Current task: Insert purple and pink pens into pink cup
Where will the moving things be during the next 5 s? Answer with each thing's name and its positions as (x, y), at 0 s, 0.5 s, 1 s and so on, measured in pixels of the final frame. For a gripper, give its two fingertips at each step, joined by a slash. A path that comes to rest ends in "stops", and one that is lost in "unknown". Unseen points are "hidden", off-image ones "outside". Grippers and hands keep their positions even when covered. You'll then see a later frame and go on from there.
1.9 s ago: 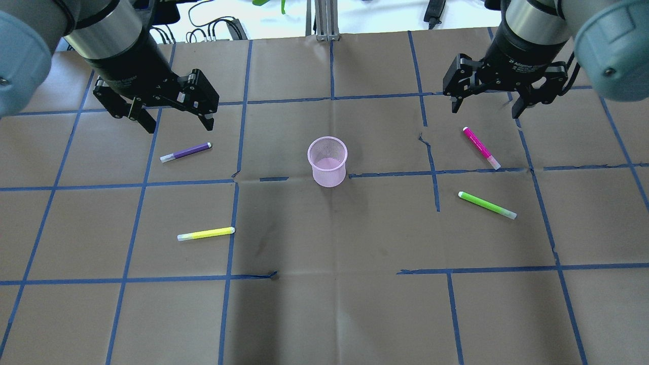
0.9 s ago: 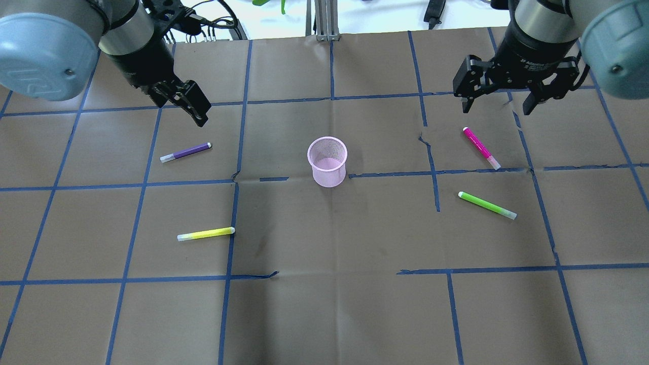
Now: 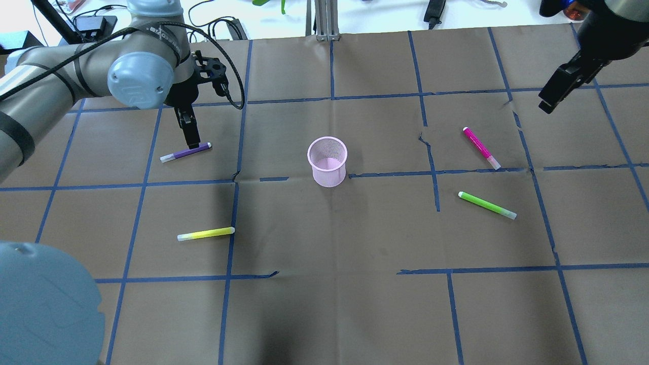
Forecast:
purple pen: (186, 152) (186, 152) (186, 152) (186, 152) (186, 152) (186, 150) (199, 148) (216, 146) (233, 144) (264, 143) (288, 139)
robot's left gripper: (184, 119)/(193, 147) (188, 124)/(192, 152) (195, 130)/(198, 157) (198, 136)/(202, 161) (198, 142)/(201, 159) (200, 147)/(201, 152) (201, 134)/(201, 140) (206, 136)/(206, 143) (245, 134)/(246, 141) (280, 129)/(281, 137) (295, 128)/(297, 135)
robot's right gripper: (544, 109)/(582, 82) (551, 108)/(585, 82) (502, 129)/(535, 109) (478, 152)/(504, 136) (480, 155)/(505, 138) (473, 151)/(498, 133) (464, 149)/(489, 130) (468, 148)/(492, 129) (477, 145)/(488, 136) (477, 145)/(485, 138) (478, 143)/(483, 140)

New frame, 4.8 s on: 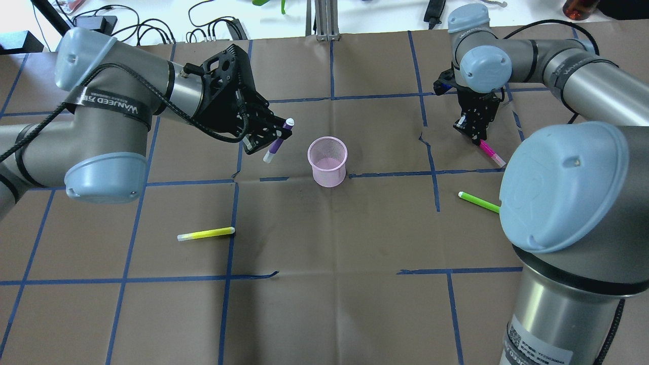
purple pen: (279, 141) (296, 136) (313, 132) (329, 130) (329, 143) (331, 161) stops
pink pen: (485, 147) (486, 143) (486, 117) (484, 93) (474, 74) (474, 87) (467, 91) (460, 95) (413, 103) (356, 113) (331, 122)
robot's left gripper: (288, 127)/(290, 135) (308, 123)/(310, 130) (333, 115)/(335, 122) (338, 119)/(340, 126) (338, 129)/(340, 135) (336, 130)/(340, 140) (323, 114)/(334, 141) (267, 110)/(286, 137) (212, 115)/(235, 142) (192, 105)/(228, 125) (182, 107)/(233, 103)
robot's right gripper: (478, 144)/(483, 139) (479, 141)/(483, 138) (480, 111)/(484, 107) (476, 75)/(480, 71) (467, 73)/(468, 66) (468, 88)/(467, 81) (473, 91)/(472, 83) (459, 96)/(458, 88) (410, 104)/(410, 96) (347, 112)/(349, 105) (322, 119)/(325, 112)

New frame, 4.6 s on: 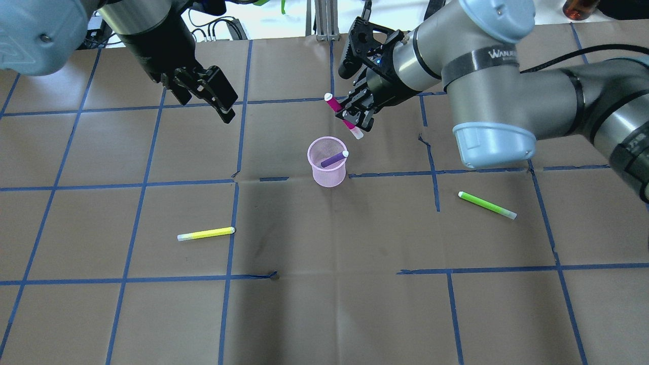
pink pen: (344, 116) (327, 124) (316, 133) (318, 142) (319, 151) (320, 156) stops
robot's left gripper: (190, 103)/(230, 119) (180, 109)/(231, 102) (161, 107)/(214, 102) (137, 111)/(190, 105) stops
robot's right gripper: (340, 115)/(342, 108) (319, 121)/(322, 114) (312, 136)/(315, 130) (314, 150)/(317, 144) (315, 155)/(326, 135) (311, 108)/(333, 81) (350, 92)/(380, 73) (424, 111)/(468, 103) (459, 147)/(515, 149) (471, 149)/(530, 151) (470, 136)/(527, 137)

